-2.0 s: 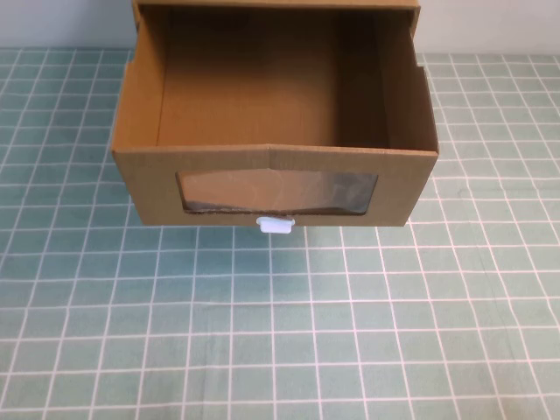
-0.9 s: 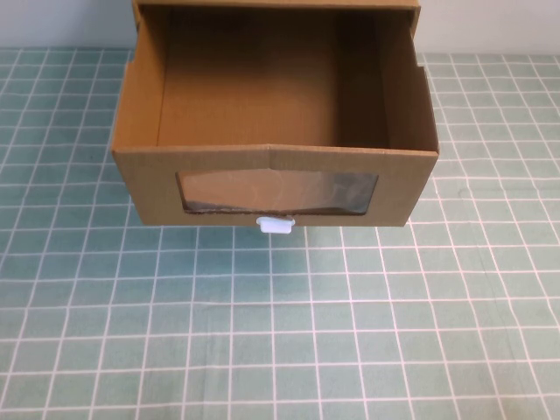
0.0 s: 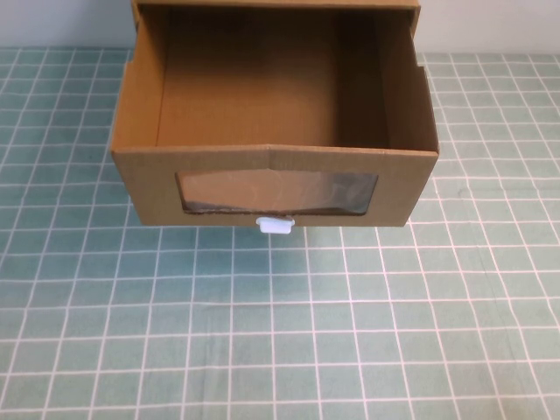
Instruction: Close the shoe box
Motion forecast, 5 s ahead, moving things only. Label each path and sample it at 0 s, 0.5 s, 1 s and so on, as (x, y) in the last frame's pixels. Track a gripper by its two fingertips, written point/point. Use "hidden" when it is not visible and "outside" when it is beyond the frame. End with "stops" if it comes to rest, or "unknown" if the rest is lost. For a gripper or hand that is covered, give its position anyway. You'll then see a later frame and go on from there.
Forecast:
brown cardboard shoe box drawer: (276, 117) (276, 117) (276, 117) (276, 117) (276, 117) (276, 117) (276, 117) (276, 108) (277, 96) (278, 84) (280, 73)
right gripper: outside outside outside outside outside (536, 318)/(537, 301) (386, 267)/(385, 249) (324, 203)/(323, 186) (294, 140)/(293, 122) (263, 76)/(263, 59) (259, 55)/(259, 39)

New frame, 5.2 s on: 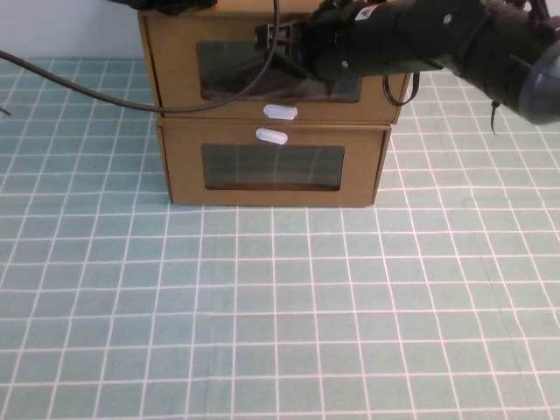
left gripper: (213, 5)/(215, 1) outside outside outside (8, 358)/(2, 353) (17, 363)/(4, 358) (17, 363)/(4, 358) (17, 363)/(4, 358) outside outside outside
right gripper: (257, 46)/(257, 31) outside outside outside outside (543, 400)/(554, 385) outside outside outside outside outside

